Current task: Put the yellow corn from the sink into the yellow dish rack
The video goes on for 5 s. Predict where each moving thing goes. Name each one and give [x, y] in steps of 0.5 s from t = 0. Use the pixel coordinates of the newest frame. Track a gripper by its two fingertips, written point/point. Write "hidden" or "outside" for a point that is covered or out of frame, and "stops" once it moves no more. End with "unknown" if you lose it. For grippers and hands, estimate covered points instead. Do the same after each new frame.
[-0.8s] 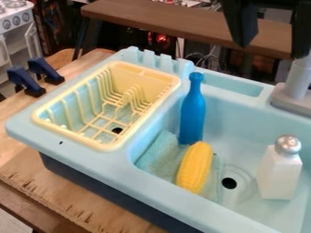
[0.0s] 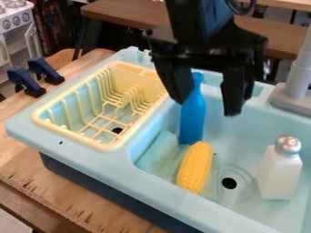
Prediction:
yellow corn: [195, 168] [195, 168] [195, 168] [196, 164] [198, 157] [189, 147] [137, 122] [85, 96] [84, 98] [92, 107] [88, 120]
black robot gripper: [181, 103]/[232, 114] [176, 128]/[225, 141] [171, 154]/[217, 169] [173, 161]/[216, 175] [177, 157]/[219, 169] [171, 148]/[210, 158] [120, 123]/[158, 131] [69, 97]/[106, 104] [69, 101]/[104, 104] [78, 112]/[111, 113] [70, 127]/[107, 126]

